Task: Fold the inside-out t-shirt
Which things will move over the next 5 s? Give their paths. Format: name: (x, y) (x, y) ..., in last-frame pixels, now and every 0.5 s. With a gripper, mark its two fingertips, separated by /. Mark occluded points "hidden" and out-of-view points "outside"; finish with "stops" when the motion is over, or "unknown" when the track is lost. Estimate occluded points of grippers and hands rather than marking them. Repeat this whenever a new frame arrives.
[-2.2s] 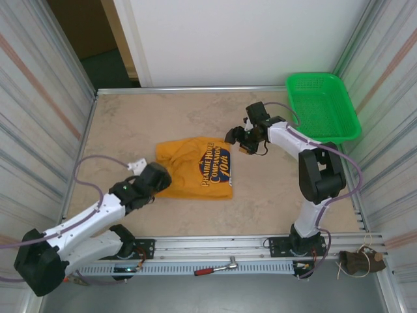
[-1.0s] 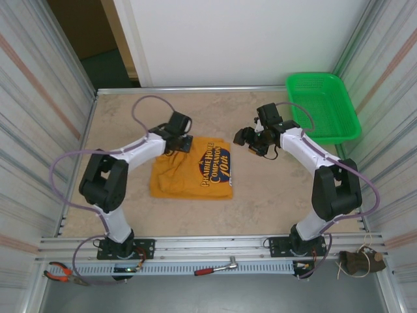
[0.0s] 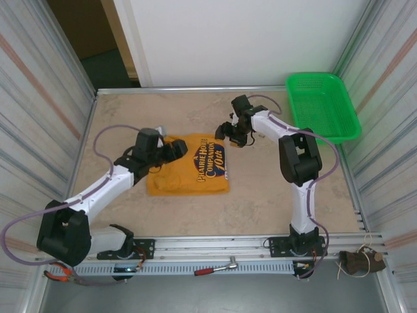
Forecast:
orange printed t-shirt: (188, 165) (188, 165) (214, 162) (218, 166) (218, 166) (218, 166) (220, 164) (221, 162) stops
robot's left gripper: (172, 152)/(185, 147) (165, 187)/(178, 178) (180, 155)/(193, 148) (176, 116)/(189, 111) (179, 153)/(190, 146) (185, 146)/(192, 140) (189, 141)/(189, 140) (184, 135)/(189, 132) (184, 146)/(192, 141) (190, 144)/(190, 144) (183, 143)/(193, 137)
robot's right gripper: (218, 140)/(230, 144) (215, 146)/(220, 148) (246, 169)/(246, 170) (244, 154)/(256, 161) (236, 135)/(248, 136) (236, 138)/(244, 139) (241, 136)/(241, 136) (240, 126)/(240, 126) stops

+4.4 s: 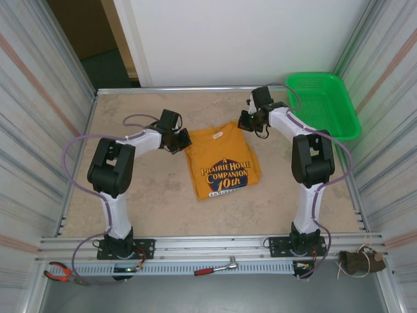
orange printed t-shirt: (222, 161) (222, 160) (222, 158) (222, 155) (219, 152) (219, 152) (216, 165) (214, 172) stops
robot's left gripper: (190, 144)/(190, 144) (184, 142)/(193, 136) (187, 151)/(194, 146) (188, 142)/(188, 141) (177, 141)/(190, 134) (201, 143)/(217, 136) (199, 168)/(215, 161) (184, 168)/(200, 161) (176, 151)/(191, 145) (177, 153)/(193, 148) (183, 151)/(196, 147)
robot's right gripper: (240, 126)/(240, 126) (239, 126)/(239, 126) (239, 125)/(239, 125) (239, 121)/(239, 121) (233, 126)/(241, 130) (240, 143)/(245, 146) (240, 172)/(244, 175) (248, 162)/(257, 168) (239, 135)/(253, 142) (231, 142)/(245, 148) (221, 145)/(233, 149)

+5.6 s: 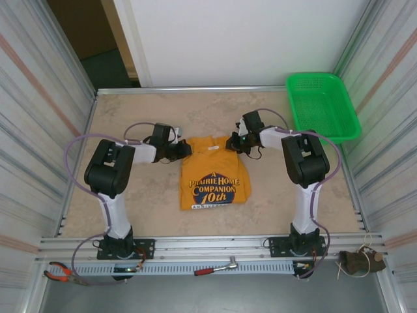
orange printed t-shirt: (214, 173) (216, 142) (218, 150) (220, 157) (223, 159) stops
robot's left gripper: (192, 152)/(192, 152) (189, 117)/(190, 117) (191, 105)/(191, 105) (192, 154)/(193, 154) (197, 147)/(197, 147) (182, 138)/(198, 137) (206, 160)/(218, 158) (207, 153)/(220, 152) (209, 167)/(222, 166) (191, 149)/(207, 146) (188, 167)/(204, 162)
robot's right gripper: (226, 148)/(227, 148) (230, 115)/(230, 115) (237, 103)/(237, 104) (239, 153)/(239, 153) (244, 148)/(245, 148) (251, 136)/(258, 140) (236, 161)/(238, 162) (240, 150)/(242, 151) (241, 163)/(242, 164) (240, 145)/(242, 146) (241, 153)/(242, 154)

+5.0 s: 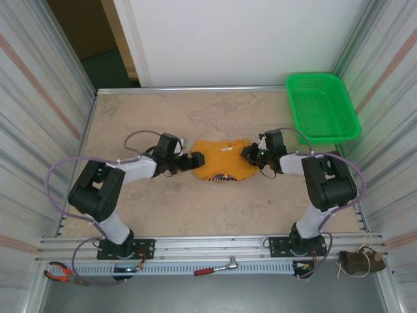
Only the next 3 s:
orange printed t-shirt: (225, 160) (226, 160) (187, 140) (161, 135) (156, 134) stops
robot's left gripper: (188, 167)/(204, 163) (207, 162)/(212, 161) (170, 133)/(171, 133) (129, 131)/(145, 128) (110, 122)/(135, 120) (122, 153)/(144, 152) (127, 148)/(148, 148)
robot's right gripper: (241, 154)/(242, 154) (242, 152)/(243, 153) (249, 129)/(258, 136) (264, 135)/(278, 148) (296, 144)/(318, 155) (283, 147)/(305, 152) (281, 144)/(302, 147)

